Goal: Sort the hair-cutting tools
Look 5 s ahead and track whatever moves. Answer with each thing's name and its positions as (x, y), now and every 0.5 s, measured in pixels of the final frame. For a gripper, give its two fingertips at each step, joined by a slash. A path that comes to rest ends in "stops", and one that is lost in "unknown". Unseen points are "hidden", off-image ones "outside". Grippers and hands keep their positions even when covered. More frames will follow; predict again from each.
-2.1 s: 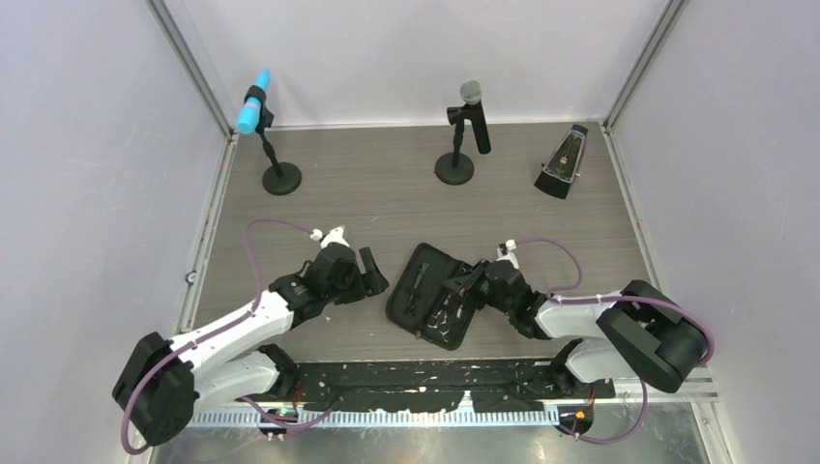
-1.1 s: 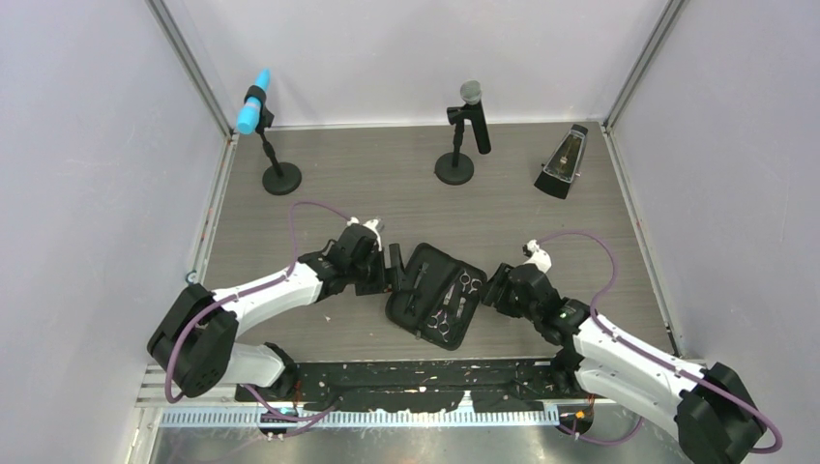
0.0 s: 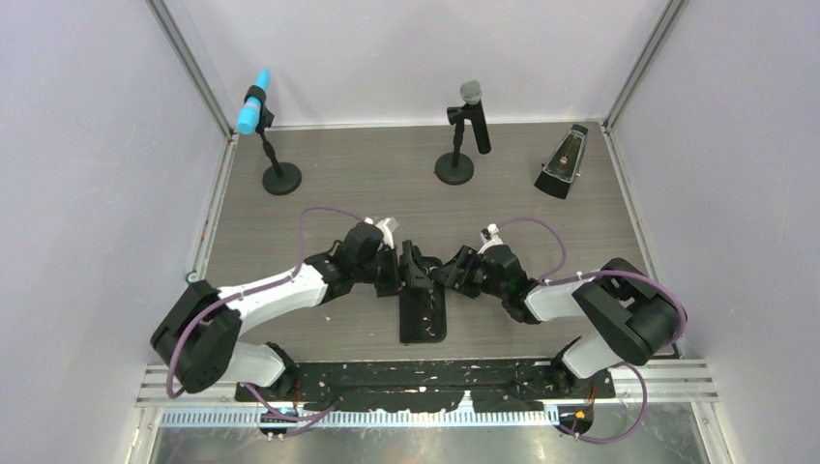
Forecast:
black zippered tool case: (423, 299) (429, 301) (432, 301) (432, 301) (432, 300) (435, 298) (438, 296) (441, 295) (443, 293) (440, 290) (421, 272)
robot's left gripper: (410, 291)/(431, 285) (426, 293)/(446, 286) (428, 293)/(448, 286) (434, 287)/(454, 280) (428, 285)/(449, 278) (406, 300)/(414, 297) (421, 302)/(428, 299) (423, 305)/(433, 300) (425, 302)/(431, 299) (421, 298)/(428, 294) (384, 280)/(397, 272)
robot's right gripper: (431, 276)/(443, 282) (433, 270)/(445, 280) (441, 269)/(451, 281) (439, 273)/(447, 281) (445, 279)/(447, 280) (444, 279)/(446, 280) (445, 274)/(446, 275) (445, 271)/(448, 273) (468, 272)/(481, 273) (474, 305)/(481, 306) (441, 297)/(444, 297)

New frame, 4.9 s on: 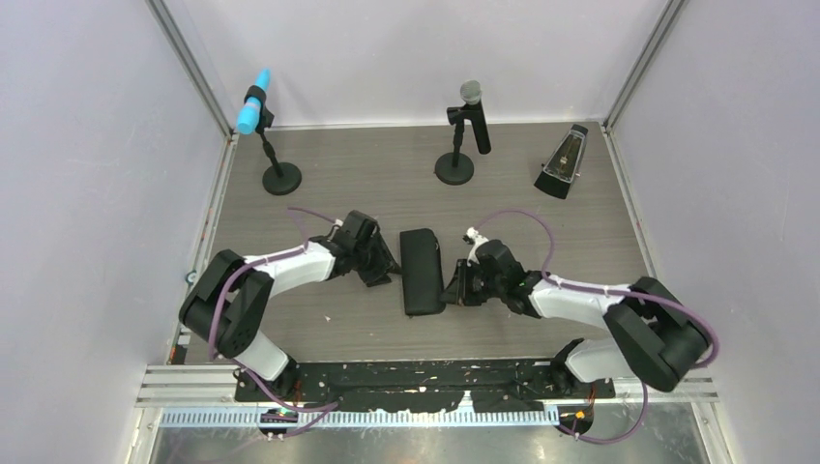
robot's left gripper: (390, 278)/(401, 271) (391, 286)/(405, 277) (411, 288)/(418, 284) (413, 289)/(420, 285) (413, 290)/(420, 286) (413, 290)/(420, 286) (413, 289)/(420, 286) (408, 288)/(415, 284) (395, 287)/(401, 284) stops
robot's right gripper: (443, 298)/(446, 298) (439, 295)/(442, 295) (440, 293)/(448, 292) (428, 314)/(440, 306) (410, 326)/(419, 318) (418, 321)/(426, 314) (419, 318)/(425, 313) (421, 315)/(422, 314) (429, 323)/(430, 322) (426, 331)/(440, 317) (407, 326)/(424, 313)

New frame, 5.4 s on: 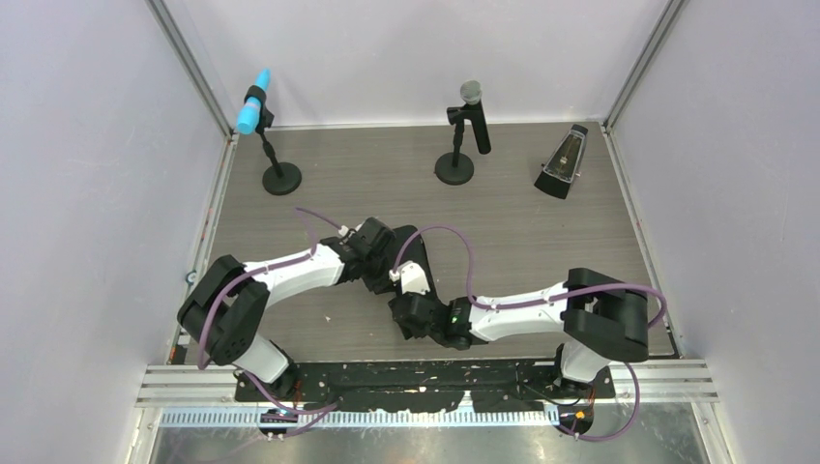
black zippered tool case: (413, 268) (411, 264) (410, 264) (409, 264) (406, 264) (396, 270) (398, 271) (402, 277) (399, 274) (393, 274) (388, 274)
robot's left gripper: (394, 286)/(400, 282) (393, 281)/(399, 278) (392, 281)/(398, 278) (391, 281)/(396, 278) (347, 285)/(376, 271) (356, 307)/(374, 289) (374, 300)/(375, 298) (371, 299)/(372, 298) (351, 273)/(363, 266) (340, 283)/(363, 264) (370, 296)/(383, 286)
robot's right gripper: (404, 320)/(423, 308) (404, 312)/(415, 306) (421, 305)/(423, 304) (439, 296)/(440, 296) (420, 306)/(421, 306) (386, 311)/(387, 310) (394, 309)/(395, 308) (445, 280)/(446, 279) (437, 293)/(438, 293) (383, 307)/(384, 306) (382, 308)/(383, 307)

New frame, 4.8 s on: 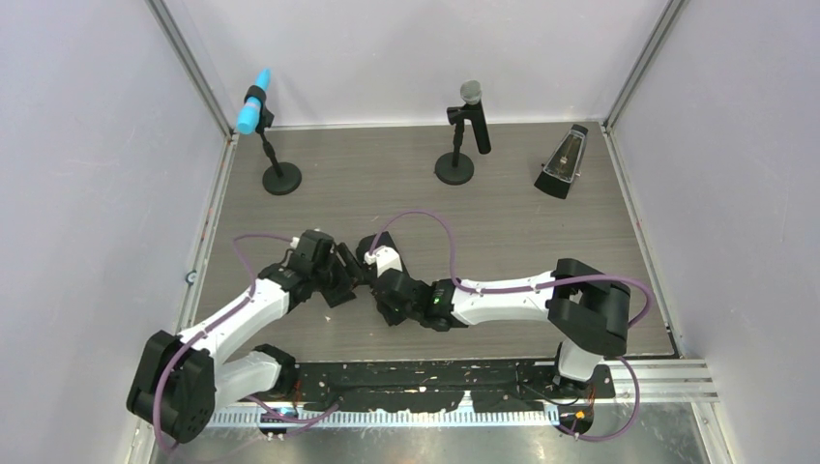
robot's left gripper: (354, 294)/(372, 279) (379, 295)/(381, 293) (376, 293)/(377, 293) (375, 295)/(375, 294) (384, 297)/(384, 297) stops
robot's right gripper: (382, 308)/(383, 307) (384, 309)/(385, 309) (427, 307)/(429, 306) (442, 294)/(448, 292) (401, 325)/(416, 316) (402, 322)/(419, 314) (409, 313)/(411, 312) (447, 304)/(449, 304) (417, 312)/(431, 302) (411, 311)/(425, 299) (411, 301)/(413, 299)

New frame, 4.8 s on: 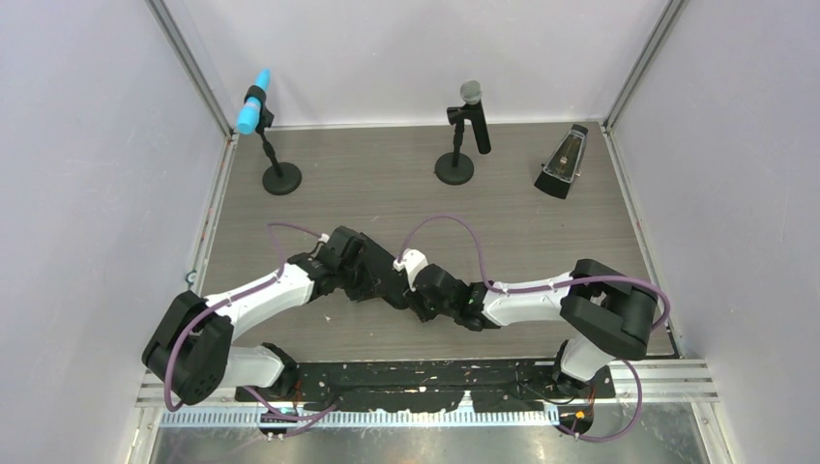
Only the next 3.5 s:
black zippered tool case: (384, 272) (389, 275) (402, 277) (375, 283) (369, 281) (376, 281) (385, 282) (397, 286)
robot's left gripper: (385, 292)/(386, 292) (385, 296)/(386, 296) (381, 309)/(382, 309) (378, 312)/(397, 298) (388, 310)/(388, 309) (388, 307)/(389, 306) (398, 311)/(399, 311) (360, 294)/(393, 287)
robot's right gripper: (409, 306)/(417, 298) (420, 295)/(421, 294) (448, 281)/(450, 280) (413, 307)/(414, 306) (404, 313)/(405, 312) (426, 297)/(427, 296) (444, 279)/(465, 269) (508, 247)/(549, 242)

